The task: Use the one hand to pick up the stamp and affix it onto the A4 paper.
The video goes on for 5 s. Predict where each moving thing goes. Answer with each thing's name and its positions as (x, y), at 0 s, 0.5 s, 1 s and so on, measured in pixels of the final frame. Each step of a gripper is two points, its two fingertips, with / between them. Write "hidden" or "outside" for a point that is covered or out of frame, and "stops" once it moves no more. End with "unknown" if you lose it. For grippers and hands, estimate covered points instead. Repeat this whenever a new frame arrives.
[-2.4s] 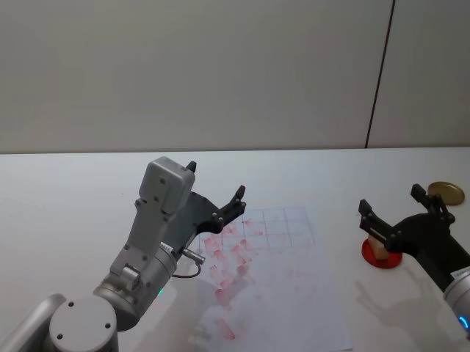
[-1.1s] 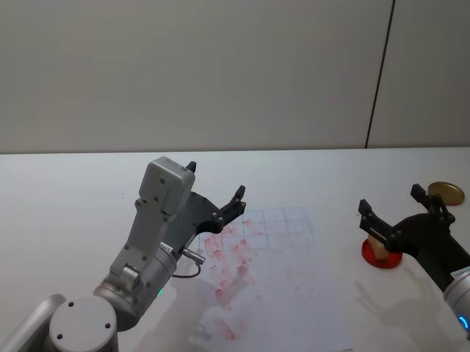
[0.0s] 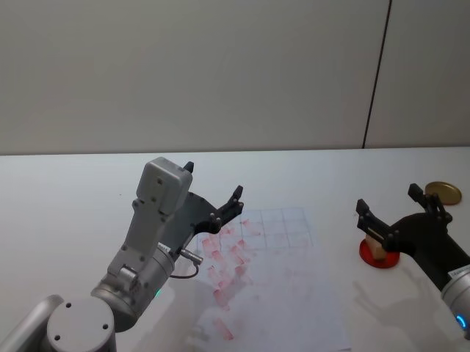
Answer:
wooden stamp block: (378, 243) (378, 243) (378, 243) (378, 243) (378, 243) (378, 243) (378, 244) (377, 244) (378, 246) (381, 239) (371, 206)
robot's right gripper: (361, 207)/(409, 191) (361, 207)/(409, 191) (361, 206)/(410, 191) (371, 202)/(421, 192) (366, 212)/(414, 206) (359, 228)/(406, 224) (364, 235)/(398, 232) (372, 241)/(384, 240) (374, 247)/(384, 246) (377, 248)/(388, 247) (370, 202)/(381, 201)

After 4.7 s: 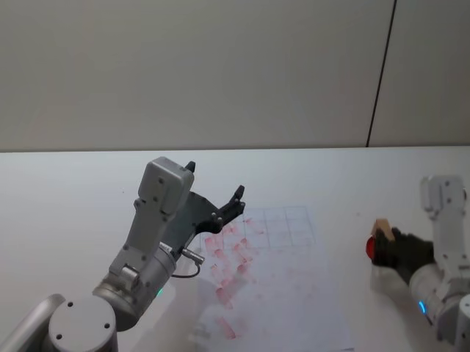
wooden stamp block: (383, 234) (363, 187) (327, 188) (302, 202) (289, 213) (285, 214) (284, 210) (297, 178) (326, 156) (355, 180) (374, 215)
robot's right gripper: (378, 237)/(388, 236) (358, 188)/(369, 186) (319, 188)/(329, 186) (295, 201)/(304, 199) (283, 214)/(292, 211) (280, 223)/(288, 220) (280, 219)/(288, 216) (287, 179)/(296, 176) (321, 151)/(331, 149) (350, 183)/(360, 182) (367, 216)/(377, 215)

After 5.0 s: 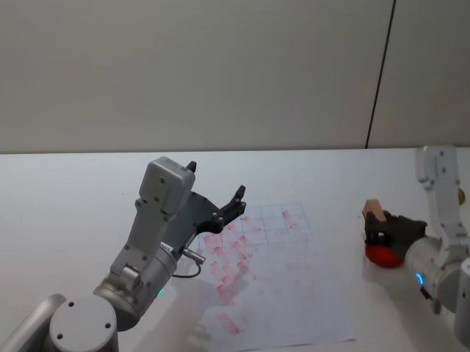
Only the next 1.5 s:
wooden stamp block: (374, 215) (379, 231) (380, 238) (379, 240)
robot's right gripper: (367, 216)/(377, 215) (373, 235)/(383, 234) (367, 240)/(391, 237) (364, 225)/(408, 218)

